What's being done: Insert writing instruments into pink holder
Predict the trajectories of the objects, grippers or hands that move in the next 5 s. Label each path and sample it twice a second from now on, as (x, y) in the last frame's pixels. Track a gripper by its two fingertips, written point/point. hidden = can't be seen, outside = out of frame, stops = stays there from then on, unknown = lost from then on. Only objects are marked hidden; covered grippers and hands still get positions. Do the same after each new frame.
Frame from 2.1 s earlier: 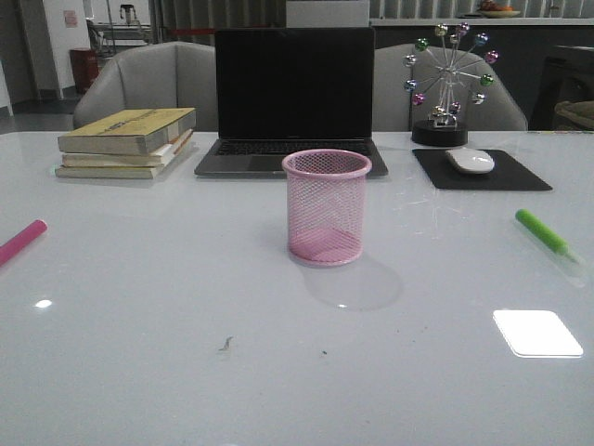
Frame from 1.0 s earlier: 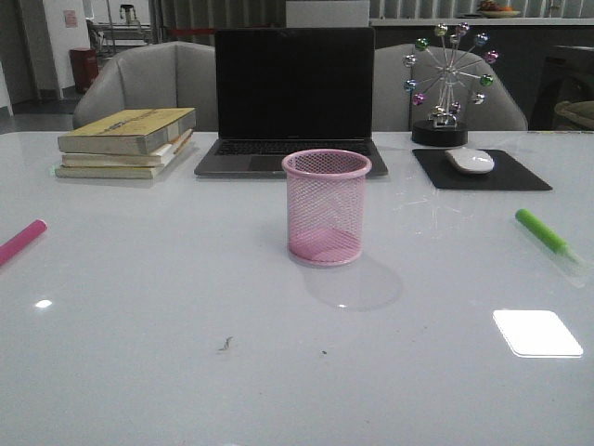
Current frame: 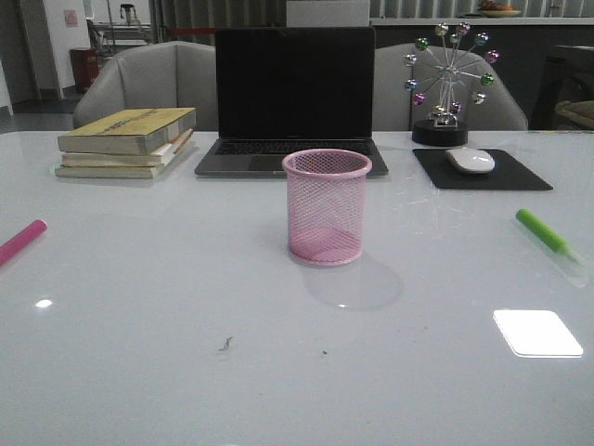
right gripper: outside outside outside outside outside outside outside outside outside (555, 212)/(588, 208) (541, 224)/(575, 222)

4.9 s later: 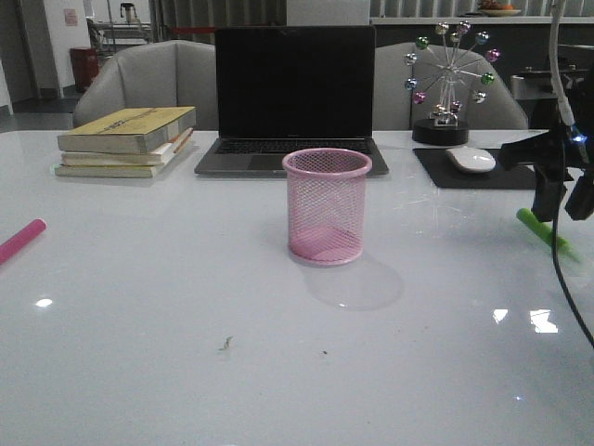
green marker: (548, 236) (550, 235) (543, 217) (530, 187) (488, 131) (365, 37) (302, 107) (308, 145) (322, 193) stops
right gripper: (542, 221)/(576, 218) (536, 237)/(571, 234) (526, 224)/(558, 221) (515, 192)/(541, 190) (475, 132)/(495, 129) (357, 32)/(370, 28) (295, 112)/(305, 106) (298, 123)/(312, 117) (303, 102)/(327, 95) outside outside

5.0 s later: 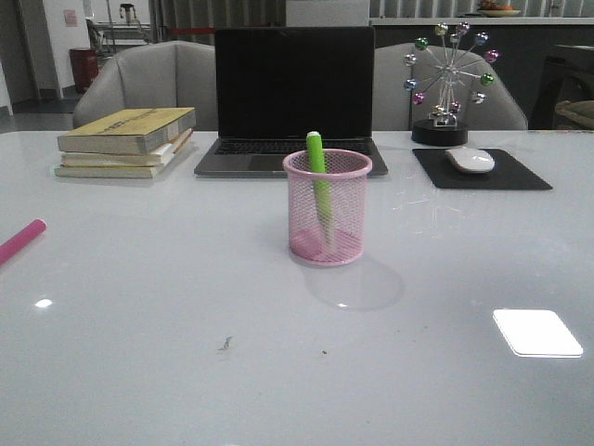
left gripper: outside outside outside outside outside outside (22, 163)/(0, 156) (31, 221)/(0, 214) (32, 250)/(1, 242) (31, 260)/(6, 252) (30, 259)/(16, 252)

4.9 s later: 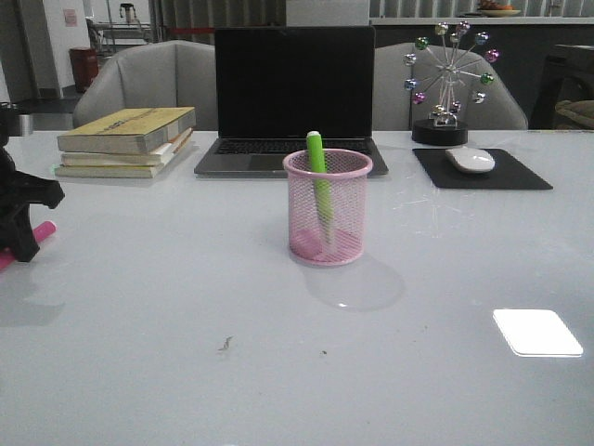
pink marker: (20, 248) (42, 245) (135, 81) (280, 2) (308, 22) (329, 59) (339, 89) (350, 119) (334, 182) (330, 194) (330, 193)
left gripper: (27, 260)/(13, 253) (58, 249)/(40, 244) (149, 79)/(135, 72) outside (323, 15)/(311, 9) (342, 58)/(329, 52) (350, 89)/(338, 83) (358, 119)/(347, 113) (360, 123)/(337, 113) outside outside

